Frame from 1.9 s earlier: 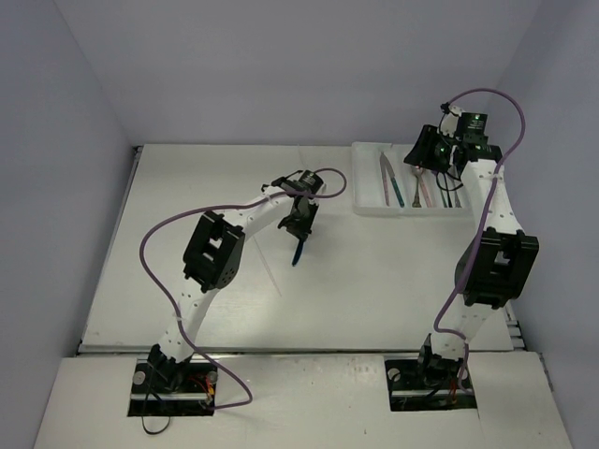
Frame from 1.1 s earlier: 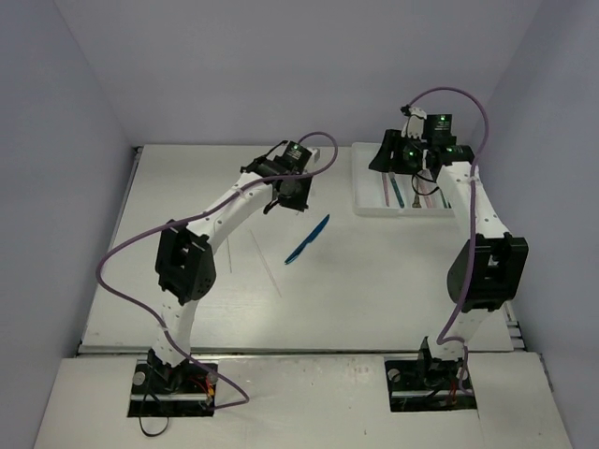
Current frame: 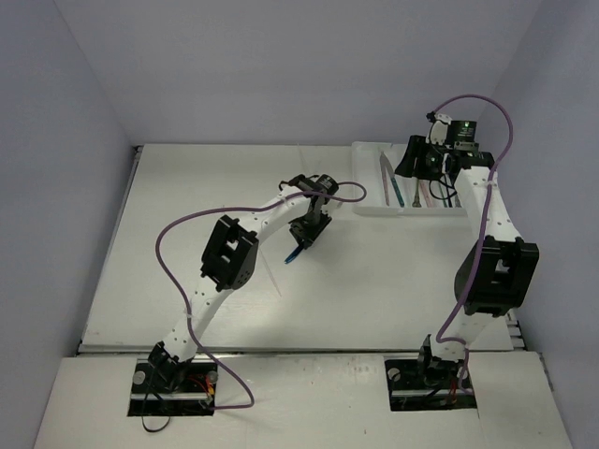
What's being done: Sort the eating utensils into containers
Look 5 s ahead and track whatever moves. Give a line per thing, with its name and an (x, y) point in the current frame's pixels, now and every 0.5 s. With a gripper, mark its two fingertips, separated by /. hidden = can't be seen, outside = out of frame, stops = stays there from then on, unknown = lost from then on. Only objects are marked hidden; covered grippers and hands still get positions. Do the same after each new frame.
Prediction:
blue knife: (308, 239) (308, 239) (305, 228) (301, 184) (294, 170) (293, 164) (294, 163) (318, 161) (351, 160) (383, 158) (390, 162)
robot's left gripper: (300, 245)/(306, 249) (301, 246)/(304, 248) (297, 236)/(301, 238) (296, 194)/(300, 195) (289, 177)/(293, 177) (294, 177)/(298, 175) (294, 173)/(298, 171) (261, 175)/(284, 168) (223, 183)/(255, 186) (221, 186)/(253, 189) (220, 187)/(252, 189)
robot's right gripper: (397, 172)/(411, 173) (400, 174)/(414, 176) (398, 173)/(412, 176) (368, 176)/(384, 178) (302, 189)/(317, 186) (286, 192)/(301, 189) (294, 189)/(296, 189) (324, 191)/(327, 190) (389, 191)/(392, 191) (394, 184)/(397, 184) (388, 193)/(390, 193)

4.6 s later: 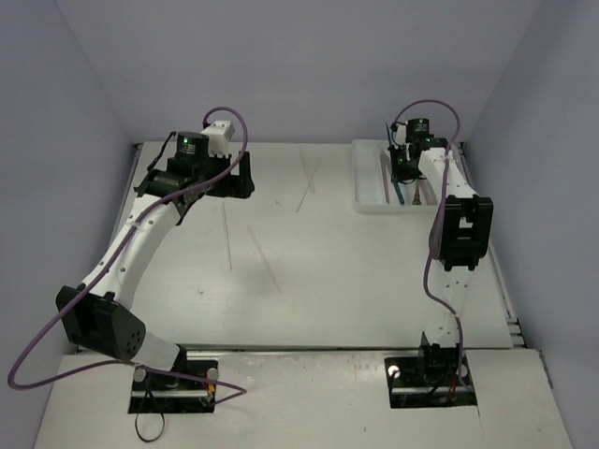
blue knife: (392, 157) (390, 163) (387, 169) (388, 175) (388, 181) hidden (388, 181) stops
robot's left gripper: (221, 186)/(253, 189) (220, 188)/(252, 190) (220, 190)/(251, 191) (216, 190)/(248, 190) (230, 200)/(257, 202) (228, 202)/(258, 203) (208, 201)/(239, 200) stops
robot's right gripper: (392, 184)/(395, 183) (388, 194)/(391, 193) (388, 192)/(391, 192) (385, 191)/(392, 191) (385, 155)/(393, 155) (328, 158)/(335, 156) (308, 187)/(313, 185) (311, 198)/(317, 196) (312, 199)/(319, 196) (311, 197)/(318, 195) (309, 194)/(315, 191)

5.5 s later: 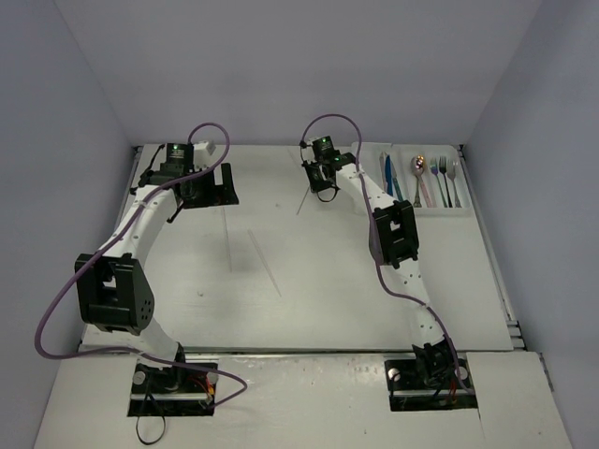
white chopstick: (302, 168) (303, 161) (334, 142) (368, 160) (368, 172) (366, 178) stops
robot's left gripper: (208, 205)/(238, 201) (207, 204)/(236, 200) (198, 205)/(228, 200) (200, 205)/(230, 200) (200, 205)/(230, 200) (200, 206)/(230, 201) (198, 206)/(229, 201) (183, 210)/(214, 202) (178, 216)/(209, 206) (175, 217)/(205, 206) (168, 221)/(197, 208)
robot's right gripper: (311, 192)/(314, 191) (311, 193)/(314, 193) (336, 156)/(339, 155) (370, 192)/(373, 192) (369, 196)/(371, 197) (364, 189)/(370, 190) (349, 179)/(357, 180) (304, 188)/(314, 189) (297, 197)/(307, 198) (298, 203)/(306, 204) (307, 206)/(310, 207)

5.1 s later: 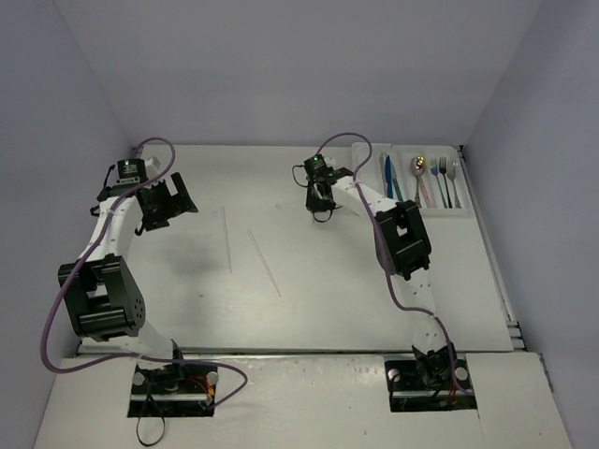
white chopstick: (314, 189) (312, 157) (376, 151) (374, 161) (371, 172) (369, 177) stops
white chopstick: (265, 263) (265, 263) (265, 263) (265, 263) (265, 263) (265, 263) (265, 263) (265, 263) (265, 263) (269, 253) (279, 208)
robot's left gripper: (169, 223)/(197, 209) (169, 223)/(197, 208) (169, 220)/(197, 205) (170, 219)/(198, 205) (171, 220)/(199, 206) (214, 220)/(244, 227) (251, 239)/(252, 266) (262, 241)/(252, 256) (257, 249)/(254, 253) (264, 252)/(262, 254) (278, 219)/(279, 221)
robot's right gripper: (311, 210)/(314, 211) (313, 178)/(316, 178) (374, 168)/(377, 168) (372, 189)/(374, 189) (370, 186)/(373, 186) (362, 180)/(376, 180) (367, 172)/(383, 172) (373, 190)/(387, 191) (382, 191)/(394, 192) (383, 186)/(395, 186) (394, 158)/(405, 158)

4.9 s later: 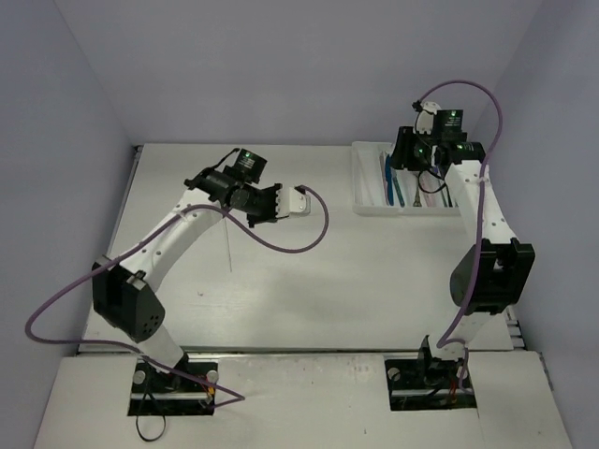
white chopstick: (279, 215) (279, 178) (270, 168) (260, 158) (271, 155) (327, 149) (363, 152) (368, 159) (368, 165) (367, 172) (366, 177)
robot's left gripper: (276, 219)/(276, 222) (272, 198)/(274, 199) (263, 176)/(264, 175) (266, 172)/(267, 171) (266, 173)/(267, 172) (232, 179)/(249, 167) (204, 196)/(233, 192) (199, 203)/(230, 200) (201, 207)/(231, 204) (202, 212)/(232, 208) (200, 215)/(230, 210)
robot's right gripper: (390, 163)/(402, 163) (365, 166)/(374, 166) (290, 183)/(305, 178) (268, 195)/(283, 190) (265, 194)/(267, 193) (313, 187)/(315, 187) (362, 178)/(365, 178) (365, 187)/(368, 187) (368, 193)/(371, 193) (367, 198)/(370, 198) (362, 200)/(375, 201)

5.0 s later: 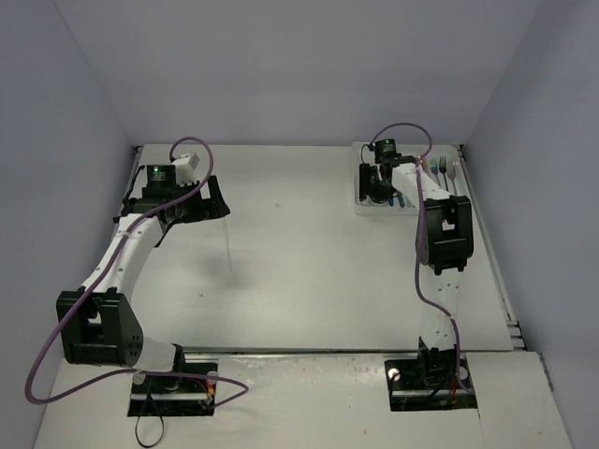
white chopstick: (227, 239) (227, 239) (227, 239) (227, 239) (240, 242) (269, 253) (276, 286) (278, 291) (276, 295) (289, 275) (321, 212)
robot's left gripper: (200, 215)/(230, 210) (197, 228)/(228, 224) (211, 234)/(236, 236) (224, 225)/(226, 226) (248, 221)/(250, 221) (280, 253)/(281, 253) (287, 272)/(288, 271) (290, 286)/(291, 285) (284, 286)/(295, 283) (228, 220)/(247, 215) (150, 183)/(179, 173)
robot's right gripper: (362, 200)/(375, 200) (362, 155)/(379, 156) (366, 165)/(384, 164) (366, 165)/(384, 164) (350, 181)/(377, 158) (338, 234)/(336, 198) (314, 279)/(299, 253) (309, 280)/(299, 264) (305, 274)/(303, 271) (312, 268)/(310, 265) (337, 216)/(338, 213)

